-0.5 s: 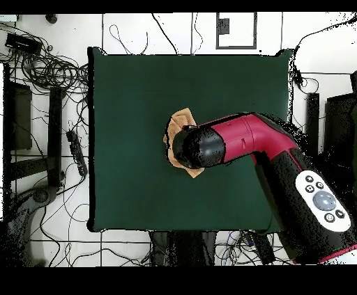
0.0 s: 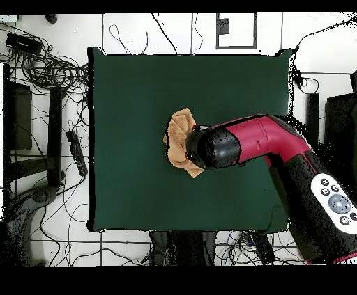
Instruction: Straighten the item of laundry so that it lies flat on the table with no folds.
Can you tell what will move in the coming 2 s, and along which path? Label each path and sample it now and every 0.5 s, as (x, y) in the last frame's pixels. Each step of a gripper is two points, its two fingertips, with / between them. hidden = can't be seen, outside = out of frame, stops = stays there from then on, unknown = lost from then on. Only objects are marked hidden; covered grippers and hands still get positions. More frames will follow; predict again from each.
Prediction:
gripper: (195, 149)/(199, 137) (192, 149)/(195, 138) (191, 149)/(195, 137) (185, 152)/(188, 140) (182, 155)/(185, 144)

